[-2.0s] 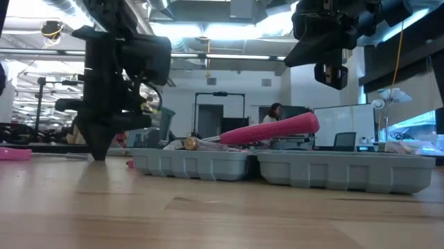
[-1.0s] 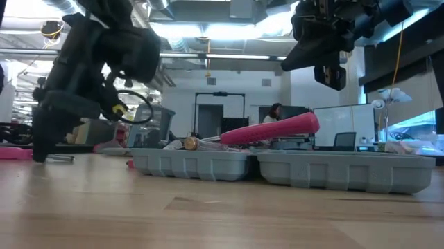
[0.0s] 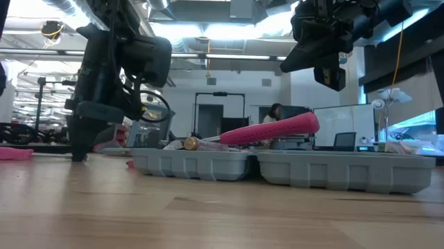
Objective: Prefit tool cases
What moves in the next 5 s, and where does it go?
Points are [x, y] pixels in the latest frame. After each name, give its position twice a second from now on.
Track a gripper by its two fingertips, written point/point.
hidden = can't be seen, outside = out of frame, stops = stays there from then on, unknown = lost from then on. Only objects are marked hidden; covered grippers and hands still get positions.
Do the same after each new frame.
small metal bit: [76, 157] [78, 156] [77, 156] [76, 156] [75, 156] [75, 155] [74, 155] [73, 155] [72, 154] [70, 154] [68, 154]
robot's left gripper: [81, 160]/[81, 160] [90, 159]/[90, 159] [93, 158]/[93, 158] [89, 157]/[89, 157] [83, 159]/[83, 159] [80, 161]/[80, 161] [85, 161]/[85, 161] [88, 160]/[88, 160] [88, 160]/[88, 160] [79, 159]/[79, 159] [76, 158]/[76, 158]

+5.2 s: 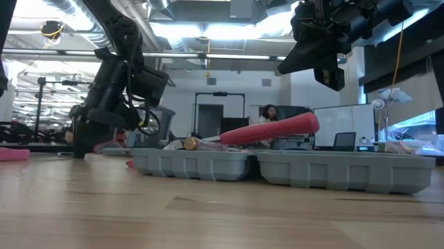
pink bit holder: [142, 164] [142, 164] [142, 164] [142, 164] [142, 164] [125, 163] [74, 160] [64, 160] [62, 160] [57, 160] [54, 159]
robot's left gripper: [77, 158]/[77, 158] [123, 135]/[123, 135] [137, 115]/[139, 112] [145, 150]/[145, 150] [152, 154]/[152, 154] [121, 163]/[121, 163] [61, 149]/[61, 149] [95, 139]/[95, 139] [83, 158]/[83, 158] [71, 161]/[71, 161] [69, 164]/[69, 164]

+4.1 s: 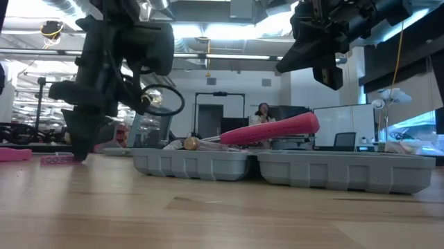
pink bit holder: [60, 160] [57, 160] [53, 159] [50, 159] [47, 159] [43, 159] [39, 158] stops
robot's left gripper: [81, 159]/[81, 159] [67, 163]/[67, 163] [70, 164]/[70, 164] [67, 161]/[67, 161] [62, 163]/[62, 163] [36, 157]/[36, 157] [51, 161]/[51, 161] [65, 160]/[65, 160] [67, 161]/[67, 161] [60, 163]/[60, 163] [55, 161]/[55, 161]

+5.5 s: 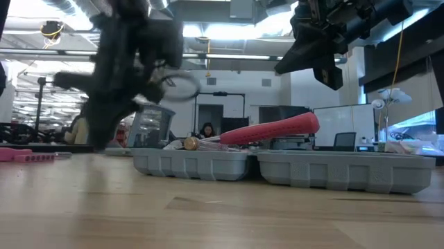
gray tool case: [282, 169] [292, 169] [302, 169] [312, 168] [343, 167] stops
pink-handled hammer: [248, 134] [257, 134] [265, 135] [273, 135] [316, 136] [316, 136] [314, 137] [308, 141] [307, 142] stops
clear screwdriver with brass cap: [212, 146] [221, 146] [231, 146] [240, 146] [307, 147] stops
robot's left gripper: [104, 148]/[104, 148] [159, 104]/[159, 104] [130, 148]/[130, 148] [175, 163]/[175, 163] [199, 141]/[199, 141] [146, 156]/[146, 156] [118, 158]/[118, 158] [150, 85]/[150, 85] [153, 12]/[153, 12] [149, 38]/[149, 38] [148, 43]/[148, 43]
robot's right gripper: [277, 73]/[277, 73] [288, 46]/[288, 46] [257, 54]/[257, 55] [283, 79]/[283, 79] [295, 91]/[294, 98] [275, 120]/[270, 131] [277, 149]/[275, 151] [279, 141]/[279, 141] [261, 91]/[261, 91] [263, 130]/[261, 140] [269, 154]/[267, 157]

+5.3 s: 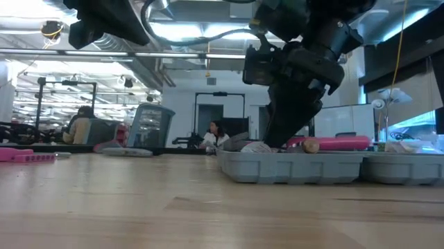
gray tool case: [340, 168] [355, 170] stops
pink-handled hammer: [299, 144] [321, 140] [281, 127] [242, 135] [203, 144] [190, 156] [188, 159] [188, 159] [188, 159] [165, 160] [127, 161]
clear screwdriver with brass cap: [302, 147] [321, 147] stops
robot's left gripper: [148, 43]/[148, 43] [149, 41]/[149, 41] [141, 36]/[141, 36] [111, 53]/[111, 53] [118, 56]/[118, 56] [118, 57]/[118, 57] [123, 63]/[123, 63] [182, 108]/[182, 108] [207, 145]/[207, 145] [202, 168]/[202, 168] [157, 170]/[157, 170]
robot's right gripper: [267, 159]/[265, 161] [286, 153]/[285, 154] [237, 103]/[237, 104] [185, 101]/[186, 102] [172, 142]/[174, 144] [172, 147]/[180, 155] [189, 122]/[195, 129] [227, 64]/[227, 64] [265, 38]/[265, 38] stops

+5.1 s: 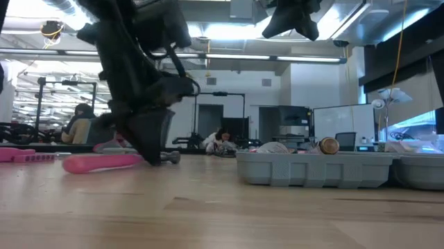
pink-handled hammer: [119, 161] [117, 161] [109, 160] [80, 158] [83, 158] [89, 157] [97, 156] stops
robot's left gripper: [157, 160]/[157, 160] [158, 143]/[158, 143] [145, 160]/[145, 160] [121, 166]/[121, 166] [137, 163]/[137, 163] [145, 156]/[145, 156] [165, 133]/[165, 133] [163, 139]/[163, 139] [163, 145]/[163, 145] [160, 150]/[160, 150] [159, 150]/[159, 150]

